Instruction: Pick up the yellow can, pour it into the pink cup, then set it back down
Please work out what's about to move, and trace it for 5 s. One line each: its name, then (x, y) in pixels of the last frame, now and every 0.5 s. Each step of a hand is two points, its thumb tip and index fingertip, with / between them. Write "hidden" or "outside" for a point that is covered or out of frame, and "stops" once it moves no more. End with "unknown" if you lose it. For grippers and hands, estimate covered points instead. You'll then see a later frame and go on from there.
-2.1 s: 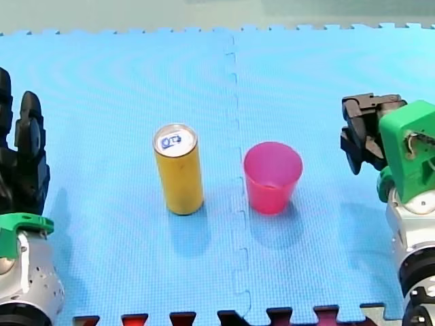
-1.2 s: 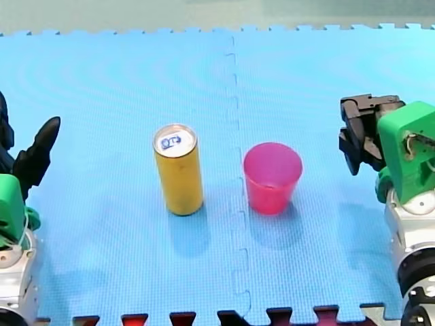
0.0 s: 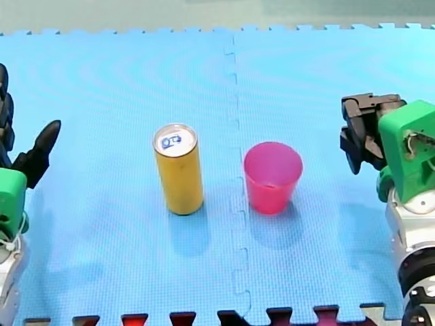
left hand: (58, 122)/(1, 65) (63, 118)/(14, 62) (77, 134)/(23, 68) (90, 152)/(26, 74) (89, 148)/(26, 72) (82, 137)/(33, 72) (63, 120)/(39, 77) (58, 115)/(43, 78) (54, 114)/(37, 80) (54, 114)/(58, 101) (53, 114)/(48, 92)

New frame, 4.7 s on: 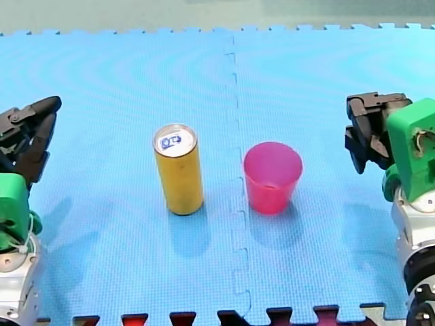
left hand: (54, 114)/(58, 101) (51, 114)/(41, 87) (50, 112)/(23, 75) (52, 109)/(7, 67) (53, 109)/(8, 67) (67, 133)/(30, 77) (70, 147)/(37, 82) (67, 145)/(30, 79) (69, 146)/(33, 77) (70, 150)/(50, 77) (73, 154)/(67, 80)

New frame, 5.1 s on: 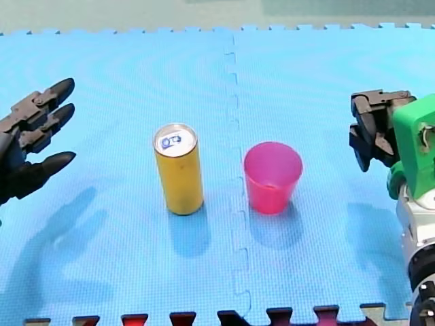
left hand: (73, 155)/(71, 81) (84, 151)/(88, 77) (106, 155)/(109, 80) (124, 168)/(126, 90) (131, 177)/(134, 99) (139, 178)/(143, 103) (155, 184)/(158, 108) (161, 187)/(164, 111) (162, 177)/(161, 105) (160, 168)/(160, 98) (164, 173)/(165, 102)

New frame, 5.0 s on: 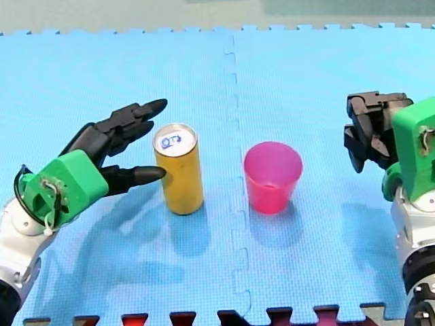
left hand: (164, 173)/(165, 102) (173, 181)/(176, 109) (180, 181)/(184, 111) (182, 180)/(187, 110) (173, 176)/(177, 105) (164, 167)/(166, 96) (172, 175)/(173, 103) (175, 173)/(177, 102) (174, 170)/(175, 101) (174, 169)/(174, 101) (178, 174)/(180, 107)
right hand: (359, 170)/(366, 144) (359, 170)/(366, 144) (359, 170)/(366, 144) (358, 170)/(366, 144) (360, 170)/(368, 144) (362, 170)/(369, 144) (362, 170)/(368, 143) (363, 170)/(370, 144) (366, 170)/(372, 144) stops

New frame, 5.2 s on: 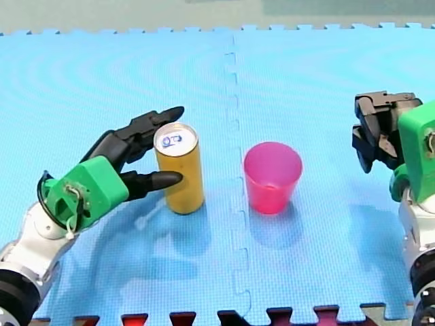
yellow can: (179, 168) (183, 168) (184, 167) (173, 160) (171, 160) (168, 158) (167, 155) (167, 156) (167, 150) (171, 153) (175, 163)
left hand: (180, 177)/(182, 109) (188, 178)/(190, 108) (189, 172)/(191, 105) (184, 150)/(179, 101) (180, 150)/(176, 100) (178, 148)/(174, 97) (176, 141)/(174, 95) (177, 133)/(180, 98) (178, 126)/(180, 91) (179, 128)/(181, 94) (181, 136)/(182, 99)
right hand: (367, 170)/(374, 144) (367, 170)/(373, 144) (368, 170)/(374, 144) (370, 170)/(377, 144) (368, 173)/(374, 146) (364, 175)/(370, 148) (363, 175)/(368, 149) (361, 175)/(366, 149) (361, 175)/(365, 148) (362, 175)/(367, 148) (365, 174)/(370, 148)

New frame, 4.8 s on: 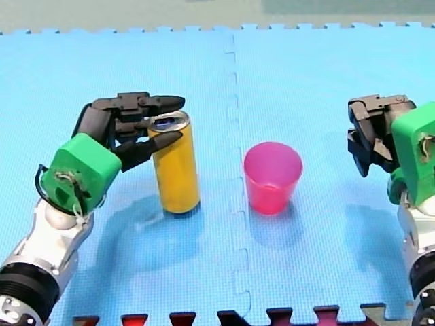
yellow can: (175, 162) (175, 166) (176, 170) (175, 174) (175, 177) (174, 179) (174, 181) stops
left hand: (180, 134)/(183, 101) (181, 138)/(182, 96) (183, 142)/(181, 91) (182, 158)/(168, 76) (182, 162)/(163, 71) (180, 162)/(162, 69) (174, 170)/(160, 78) (168, 181)/(158, 90) (161, 184)/(151, 96) (162, 186)/(153, 100) (165, 196)/(159, 113)

